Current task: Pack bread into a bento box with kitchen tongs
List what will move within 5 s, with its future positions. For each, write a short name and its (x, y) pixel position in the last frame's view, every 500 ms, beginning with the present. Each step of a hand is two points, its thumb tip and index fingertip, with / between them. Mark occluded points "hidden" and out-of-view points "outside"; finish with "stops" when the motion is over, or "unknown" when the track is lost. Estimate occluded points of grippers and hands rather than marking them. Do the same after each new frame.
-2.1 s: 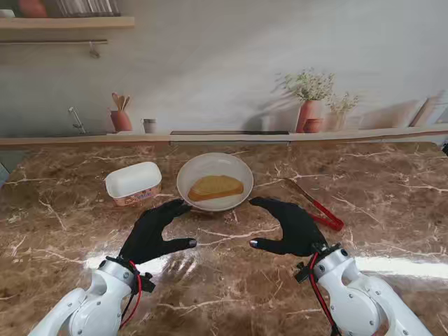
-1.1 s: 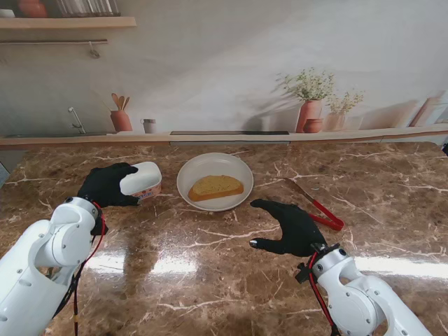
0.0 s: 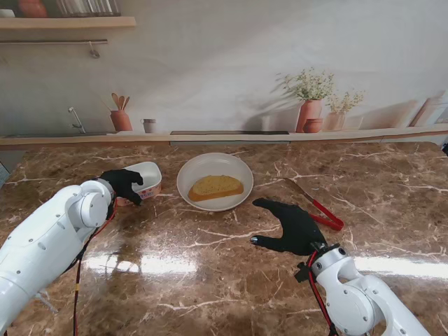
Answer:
white and pink bento box: (134, 183) (135, 184) (135, 192) (150, 208) (188, 242) (208, 247) stops
left robot hand: (140, 202)/(141, 183) (133, 200)/(137, 190) (131, 207)/(135, 197) (143, 224)/(147, 213) (182, 259)/(186, 249) (206, 269)/(209, 258) (208, 266)/(205, 249) (188, 231)/(182, 200) (164, 222)/(160, 188) stops
right robot hand: (252, 239)/(253, 202) (252, 239)/(254, 203) (253, 238)/(255, 203) (253, 237)/(255, 202) (252, 237)/(254, 202) (252, 236)/(255, 202) (259, 234)/(263, 200) (285, 226)/(292, 193) (306, 225)/(318, 187) (305, 226)/(319, 195) (303, 220)/(315, 197)

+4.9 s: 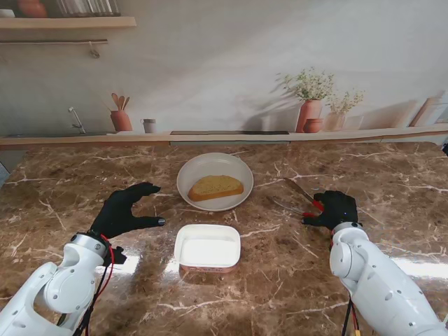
red-handled metal tongs: (307, 206) (307, 208) (305, 206) (303, 205) (297, 197) (281, 190) (271, 188) (266, 187) (260, 189) (256, 189) (254, 189)
left robot hand: (163, 222)/(160, 188) (163, 224)/(159, 192) (164, 224)/(160, 192) (164, 225)/(161, 193) (164, 223)/(161, 191) (165, 222)/(163, 190) (164, 223)/(162, 191) (161, 223)/(159, 192) (159, 226)/(156, 195) (158, 229)/(155, 198) (156, 230)/(154, 200)
right robot hand: (303, 220)/(315, 197) (302, 220)/(313, 201) (301, 218)/(311, 200) (298, 218)/(308, 199) (294, 209)/(303, 189) (280, 202)/(288, 181) (269, 200)/(275, 178) (264, 200)/(269, 176) (260, 202)/(264, 177) (257, 202)/(261, 179) (255, 202)/(260, 180)

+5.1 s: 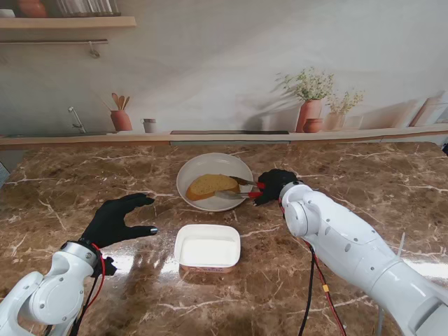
slice of bread: (212, 187) (214, 180) (220, 177) (233, 201) (229, 230) (219, 237) (215, 240) (213, 243) stops
red-handled metal tongs: (254, 189) (258, 187) (268, 190) (282, 216) (279, 239) (269, 239) (264, 239) (263, 237) (269, 227) (291, 210) (297, 212)
right robot hand: (255, 202)/(260, 180) (258, 200)/(264, 178) (269, 206)/(277, 182) (285, 234)/(293, 209) (286, 258)/(290, 228) (276, 256)/(278, 225) (271, 256)/(274, 224) (268, 255)/(273, 223) (273, 246)/(279, 214) (291, 229)/(304, 203) (293, 229)/(309, 209)

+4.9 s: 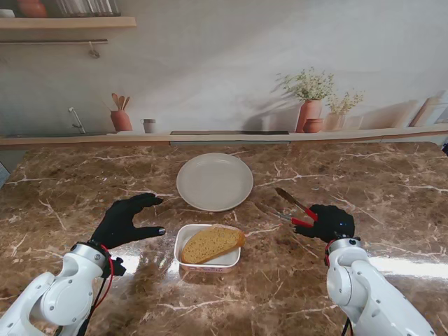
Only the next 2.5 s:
left robot hand: (164, 231)/(162, 200) (163, 232)/(161, 201) (164, 232)/(161, 201) (169, 233)/(167, 200) (175, 232)/(172, 199) (176, 228)/(173, 195)
right robot hand: (294, 229)/(310, 209) (291, 229)/(307, 206) (290, 230)/(306, 204) (280, 222)/(287, 186) (260, 219)/(259, 181) (258, 220)/(258, 181)

